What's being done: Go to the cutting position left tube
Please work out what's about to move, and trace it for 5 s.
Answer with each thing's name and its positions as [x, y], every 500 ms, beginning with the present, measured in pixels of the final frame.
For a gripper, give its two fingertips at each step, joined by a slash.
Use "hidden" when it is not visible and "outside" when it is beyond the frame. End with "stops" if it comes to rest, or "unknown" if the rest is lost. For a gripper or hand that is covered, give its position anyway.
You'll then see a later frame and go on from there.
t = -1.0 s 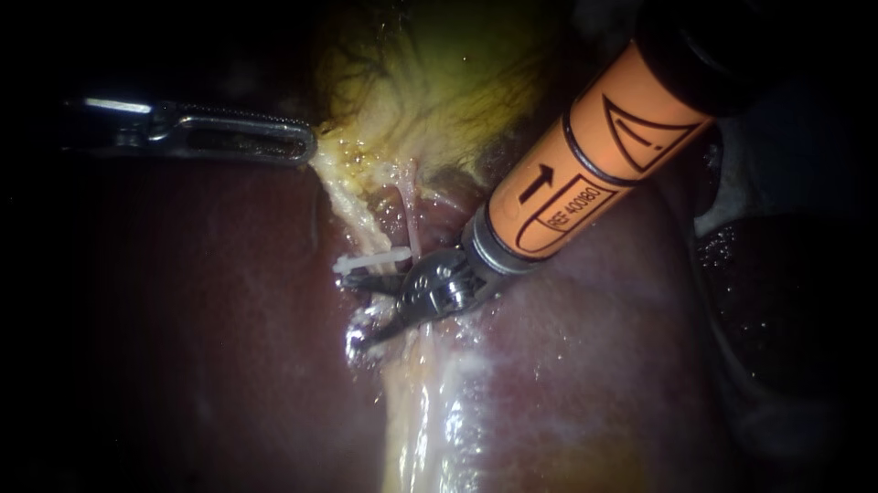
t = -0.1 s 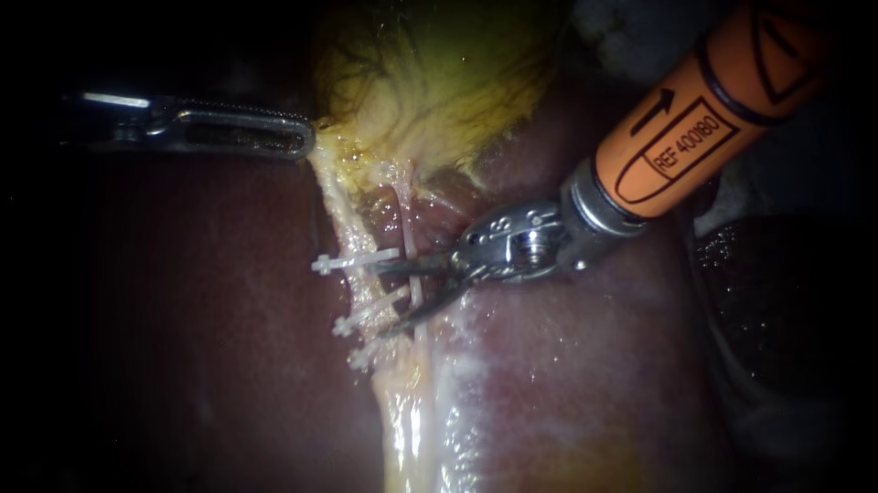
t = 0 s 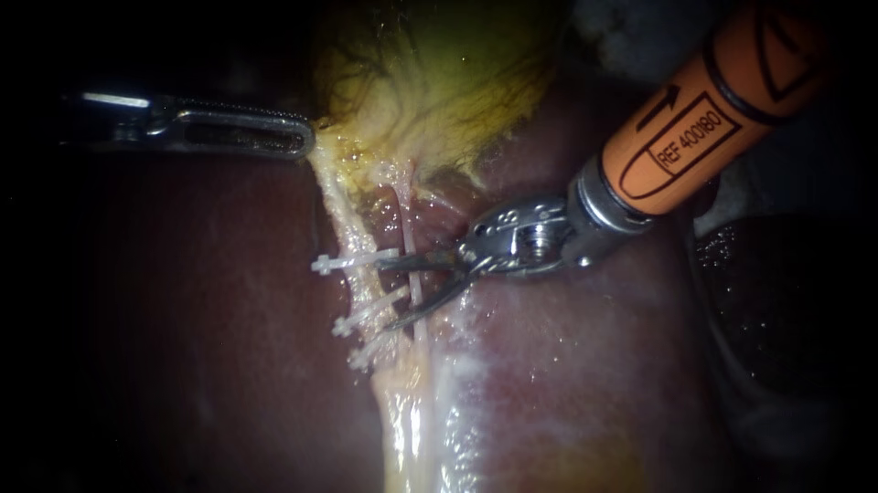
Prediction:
pale yellow tube (cystic duct): [358, 260] [358, 260] [357, 260] [357, 260] [357, 260] [354, 261] [340, 263] [328, 265] [326, 262] [347, 251] [362, 255]
white plastic clip: [355, 260] [354, 260] [354, 259] [353, 259] [353, 259] [350, 260] [334, 265] [320, 270] [317, 265] [337, 247] [357, 252]
white plastic clip: [370, 311] [369, 311] [368, 310] [368, 310] [368, 310] [365, 311] [350, 318] [336, 323] [334, 320] [356, 308] [373, 310]
white plastic clip: [383, 340] [381, 340] [380, 338] [380, 338] [381, 338] [379, 339] [365, 342] [352, 345] [350, 340] [368, 328] [386, 333]
right gripper (curved scissors): [375, 263]/[384, 330] [398, 268]/[405, 319] [398, 262]/[403, 303] [390, 266]/[393, 301] [381, 270]/[383, 299] [365, 275]/[367, 301] [316, 283]/[330, 321] [274, 288]/[297, 337] [266, 278]/[286, 333] [290, 258]/[310, 311] [329, 266]/[348, 307]

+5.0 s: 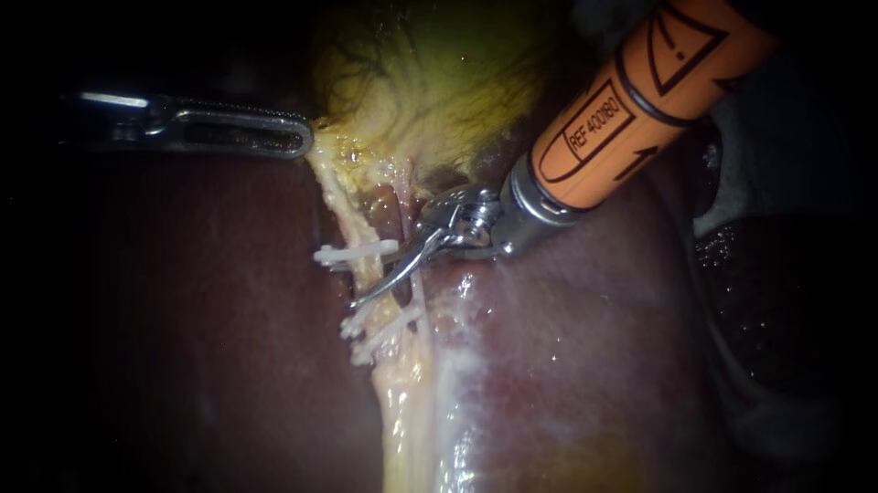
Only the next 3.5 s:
pale yellow tube (cystic duct): [362, 255] [360, 254] [353, 256] [339, 263] [331, 264] [322, 266] [324, 266] [317, 267]
white plastic clip: [357, 252] [354, 250] [345, 253] [332, 265] [322, 268] [313, 271] stops
white plastic clip: [373, 310] [370, 308] [364, 311] [352, 318] [342, 322] [332, 326] [333, 326] [324, 322]
white plastic clip: [386, 333] [383, 333] [378, 334] [368, 341] [358, 343] [348, 345] stops
right gripper (curved scissors): [329, 266]/[348, 307] [338, 263]/[352, 295] [327, 266]/[339, 292] [295, 282]/[308, 315] [279, 281]/[298, 328] [263, 279]/[288, 341] [257, 283]/[283, 348] [241, 290]/[266, 359]

